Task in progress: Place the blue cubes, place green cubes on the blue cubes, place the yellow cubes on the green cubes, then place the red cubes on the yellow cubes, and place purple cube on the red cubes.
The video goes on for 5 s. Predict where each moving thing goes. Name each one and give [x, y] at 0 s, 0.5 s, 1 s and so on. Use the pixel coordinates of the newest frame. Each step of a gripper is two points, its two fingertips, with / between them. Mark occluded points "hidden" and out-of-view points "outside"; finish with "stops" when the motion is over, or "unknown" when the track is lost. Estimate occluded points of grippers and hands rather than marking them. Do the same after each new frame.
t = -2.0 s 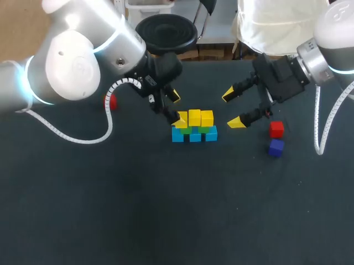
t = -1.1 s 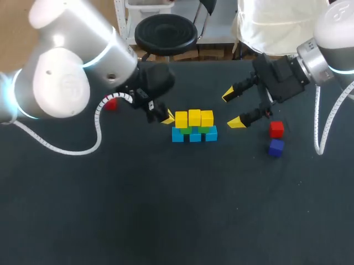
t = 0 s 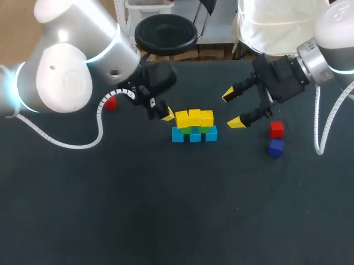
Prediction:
robot's left gripper: [171, 117]/[171, 117] [172, 116]/[172, 116] [172, 114]/[172, 114] [160, 96]/[163, 112] [147, 84]/[151, 108] [148, 74]/[151, 99] [122, 68]/[126, 92] [122, 65]/[125, 89] [101, 69]/[101, 93] [101, 80]/[99, 101] [102, 85]/[100, 106]

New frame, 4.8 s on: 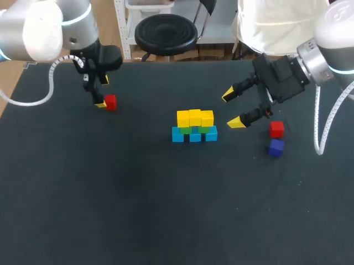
red cube: [110, 102] [110, 102] [110, 102] [110, 102] [113, 99] [121, 93] [124, 92] [124, 92] [134, 98] [151, 106] [158, 114]
robot's left gripper: [105, 84]/[103, 105] [105, 87]/[102, 108] [107, 89]/[105, 110] [108, 96]/[107, 106] [107, 95]/[107, 102] [116, 85]/[117, 92] [120, 88]/[121, 96] [119, 88]/[121, 96] [128, 93]/[130, 101] [144, 103]/[147, 110] [154, 112]/[156, 120]

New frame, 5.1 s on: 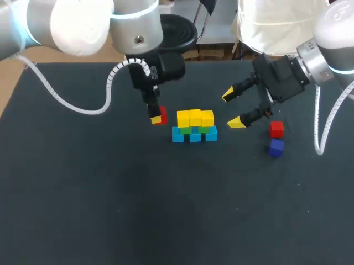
red cube: [159, 115] [159, 115] [170, 113] [189, 109] [192, 111] [192, 114] [193, 114] [193, 113] [193, 113] [192, 112] [191, 111]
robot's left gripper: [154, 112]/[156, 120] [154, 112]/[156, 120] [160, 104]/[162, 112] [181, 106]/[183, 115] [184, 109]/[185, 119] [187, 111]/[188, 120] [189, 110]/[191, 118] [188, 110]/[189, 118] stops

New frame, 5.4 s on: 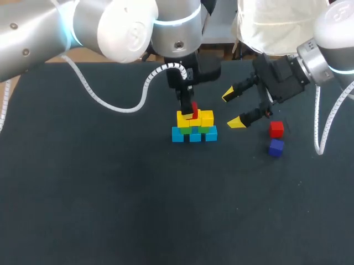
robot's left gripper: [186, 108]/[187, 116] [186, 107]/[187, 115] [185, 107]/[187, 116] [186, 108]/[188, 116] [186, 106]/[188, 115] [186, 107]/[188, 115] [185, 106]/[187, 114] [183, 102]/[188, 120] [187, 88]/[191, 110] [175, 80]/[178, 100] [162, 82]/[166, 100]

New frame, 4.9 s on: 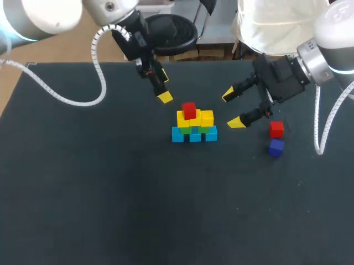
robot's left gripper: [164, 81]/[168, 99] [161, 83]/[165, 102] [152, 77]/[153, 95] [148, 76]/[149, 95] stops
robot's right gripper: [229, 124]/[225, 100] [229, 124]/[225, 100] [229, 124]/[225, 100] [239, 125]/[233, 100] [285, 140]/[280, 113] [289, 146]/[285, 117] [313, 140]/[305, 111] [297, 143]/[289, 118] [291, 139]/[283, 114] [284, 139]/[276, 116] [281, 140]/[272, 118]

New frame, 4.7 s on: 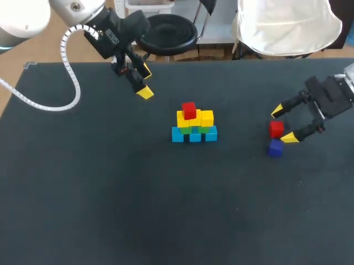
red cube: [277, 130] [277, 130] [277, 130] [277, 130] [277, 125] [273, 112] [269, 101] [267, 101] [257, 99] [238, 94] [228, 92]
robot's right gripper: [282, 139]/[274, 117] [281, 138]/[274, 119] [281, 137]/[273, 115] [279, 135]/[273, 119] [278, 128]/[275, 121] [278, 110]/[275, 102] [269, 101]/[268, 93] [270, 102]/[269, 94] [256, 97]/[256, 89] [238, 96]/[239, 87] [229, 93]/[228, 85]

